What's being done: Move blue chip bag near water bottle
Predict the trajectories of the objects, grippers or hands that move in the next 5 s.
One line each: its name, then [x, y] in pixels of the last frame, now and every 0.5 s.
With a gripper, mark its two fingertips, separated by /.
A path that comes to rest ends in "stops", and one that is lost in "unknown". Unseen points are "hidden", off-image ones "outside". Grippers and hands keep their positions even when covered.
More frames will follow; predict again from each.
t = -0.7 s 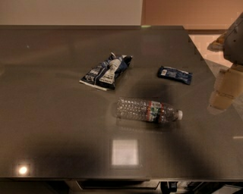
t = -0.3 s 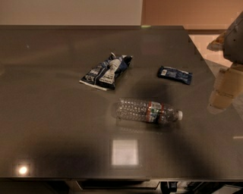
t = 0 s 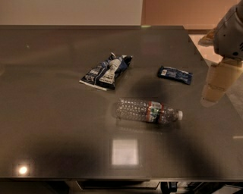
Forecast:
blue chip bag: [107, 72] [107, 72] [107, 72] [107, 72] [107, 72] [107, 72] [107, 72] [107, 72] [109, 69] [113, 66] [124, 63]
robot gripper: [199, 43]/[207, 105] [175, 38]/[184, 93] [152, 38]/[164, 86] [130, 39]/[146, 82] [115, 41]/[133, 78] [110, 42]/[130, 75] [107, 47]/[126, 74] [107, 52]/[124, 73] [113, 55]/[122, 67] [119, 55]/[124, 61] [130, 52]/[134, 58]

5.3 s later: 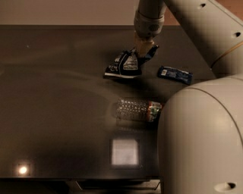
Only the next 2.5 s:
blue chip bag: [131, 62] [137, 69] [143, 76] [148, 81] [149, 84] [150, 86]
robot gripper: [138, 51]/[142, 57] [145, 57]/[149, 64] [151, 64]/[156, 70] [154, 67]/[161, 77] [150, 65]/[164, 83] [146, 63]/[167, 90]

